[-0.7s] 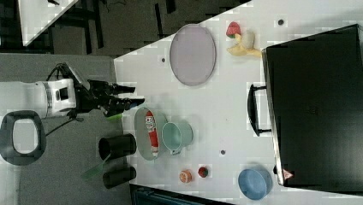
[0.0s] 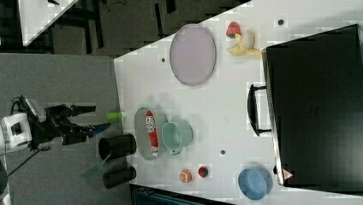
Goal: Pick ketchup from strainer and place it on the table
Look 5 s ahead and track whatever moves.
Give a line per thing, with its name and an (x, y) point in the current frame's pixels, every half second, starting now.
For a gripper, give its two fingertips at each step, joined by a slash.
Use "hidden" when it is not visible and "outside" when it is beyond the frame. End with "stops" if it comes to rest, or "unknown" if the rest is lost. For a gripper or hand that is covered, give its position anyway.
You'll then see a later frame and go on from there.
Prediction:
red ketchup bottle: (151, 131) (151, 131) (151, 131) (151, 131) (151, 131) (151, 131) (143, 129) (114, 123) (115, 108) (150, 84) (180, 75)
black robot gripper: (96, 108)/(111, 125) (104, 122)/(115, 132) (111, 135)/(120, 139) (131, 138)/(140, 139) (143, 136)/(152, 136) (145, 135)/(154, 136) (140, 133)/(150, 134) (113, 128)/(123, 129) (115, 115)/(125, 116) (150, 93)/(160, 95) (181, 84)/(190, 87)

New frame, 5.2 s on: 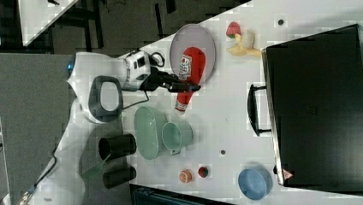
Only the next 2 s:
red ketchup bottle: (190, 76) (201, 94) (207, 105) (210, 111) (213, 116)
black robot gripper: (192, 86)/(201, 88) (202, 103)/(211, 105) (198, 103)/(209, 106) (182, 88)/(197, 94) (169, 76)/(187, 85)

